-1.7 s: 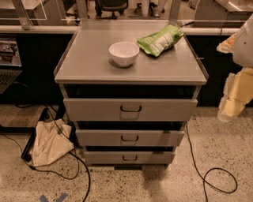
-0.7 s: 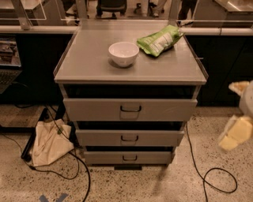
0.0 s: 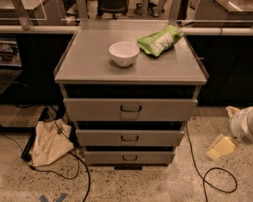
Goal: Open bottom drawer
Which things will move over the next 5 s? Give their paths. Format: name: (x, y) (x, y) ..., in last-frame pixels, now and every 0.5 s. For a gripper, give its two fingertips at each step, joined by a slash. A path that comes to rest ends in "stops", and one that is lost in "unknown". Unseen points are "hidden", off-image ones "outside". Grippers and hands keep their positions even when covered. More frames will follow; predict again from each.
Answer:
robot gripper with yellow fingers: (210, 157)/(227, 108) (203, 158)/(223, 121) (202, 154)/(216, 131) (203, 148)/(210, 138) (205, 145)/(207, 142) (197, 151)/(199, 149) (190, 156)/(191, 153) (185, 158)/(185, 155) (186, 155)/(187, 152) (184, 157)/(185, 155) (178, 162)/(180, 159)

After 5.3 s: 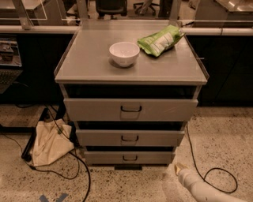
robot gripper with yellow fingers: (175, 166)/(178, 163) (171, 167)/(174, 165) (171, 167)/(174, 165) (166, 163)/(168, 161) (163, 160)/(165, 158) (162, 158)/(164, 156) (159, 153)/(161, 151) stops

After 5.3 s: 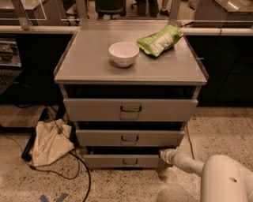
gray drawer with black handle: (130, 158) (130, 160) (130, 161) (130, 162) (130, 166) (130, 169) (130, 169) (130, 172) stops
robot gripper with yellow fingers: (159, 153)/(161, 150) (160, 155)/(161, 153) (160, 157)/(161, 155) (160, 160)/(161, 157) (161, 164)/(162, 161) (161, 166)/(163, 164) (160, 171)/(161, 168) (160, 174)/(161, 172) (161, 173)/(162, 170) (163, 169)/(164, 167) (163, 168)/(164, 166)

